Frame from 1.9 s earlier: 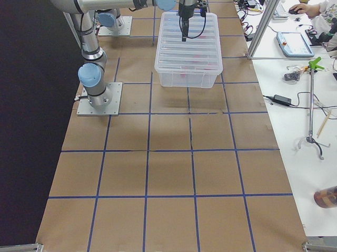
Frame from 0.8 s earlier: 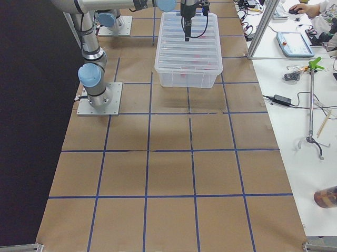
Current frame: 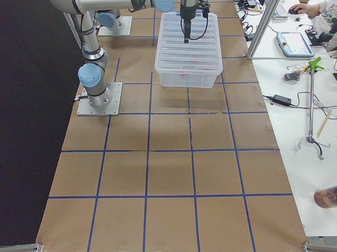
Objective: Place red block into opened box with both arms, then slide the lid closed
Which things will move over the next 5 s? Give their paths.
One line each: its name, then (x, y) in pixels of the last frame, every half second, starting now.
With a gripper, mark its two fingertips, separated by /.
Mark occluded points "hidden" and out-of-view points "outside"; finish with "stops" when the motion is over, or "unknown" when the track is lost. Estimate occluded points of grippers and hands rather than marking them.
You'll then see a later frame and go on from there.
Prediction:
clear plastic lid: (189, 41) (189, 41) (189, 41) (189, 41) (189, 41) (189, 41) (189, 44) (190, 46) (190, 50) (189, 56) (189, 60)
robot's right gripper: (186, 33)/(186, 43) (186, 42)/(187, 54) (181, 54)/(182, 66) (180, 63)/(181, 74) (182, 68)/(184, 79) (182, 69)/(184, 81) (183, 71)/(187, 82) (184, 75)/(187, 86) (184, 81)/(187, 93) (183, 89)/(186, 101) (181, 97)/(183, 109)

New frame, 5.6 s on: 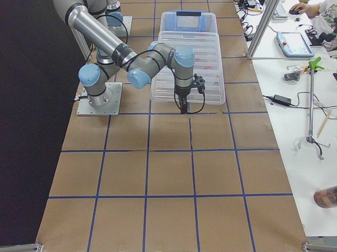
robot's left gripper: outside (186, 7)/(176, 7) (187, 15)/(177, 15) (187, 19)/(177, 19) (186, 22)/(178, 22) (186, 19)/(182, 19) (186, 5)/(182, 4) (186, 6)/(181, 6) (187, 23)/(183, 23) (188, 37)/(184, 37) (186, 40)/(182, 40)
robot's right gripper: (180, 100)/(183, 113) (180, 98)/(182, 112) (183, 79)/(184, 91) (186, 45)/(185, 57) (181, 26)/(180, 37) (181, 25)/(179, 36) (182, 27)/(181, 38) stops

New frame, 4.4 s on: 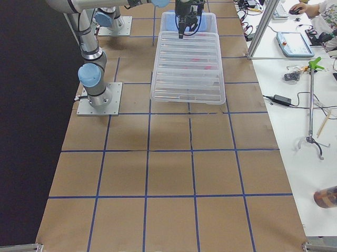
robot's left gripper: (188, 35)/(184, 35) (186, 40)/(182, 39) (189, 38)/(181, 37) (190, 20)/(178, 19) outside outside outside stops
robot's right gripper: (182, 28)/(181, 38) (182, 28)/(181, 39) (182, 28)/(181, 39) (182, 29)/(181, 40) (186, 37)/(185, 48) (187, 58)/(187, 71) (187, 91)/(188, 105) (185, 107)/(186, 122) (183, 109)/(183, 123) (181, 107)/(181, 121) (180, 105)/(180, 119)

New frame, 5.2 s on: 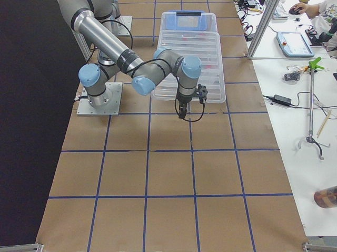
clear plastic lid: (189, 65) (189, 61) (189, 58) (189, 54) (189, 51) (189, 47) (189, 44) (189, 43) stops
robot's right gripper: (181, 103)/(181, 117) (183, 100)/(182, 114) (184, 94)/(183, 107) (181, 89)/(180, 102) (182, 84)/(180, 97) (182, 80)/(181, 92) (183, 76)/(181, 88) (182, 75)/(180, 87) (187, 69)/(186, 81) (183, 47)/(183, 59) (177, 32)/(176, 43)

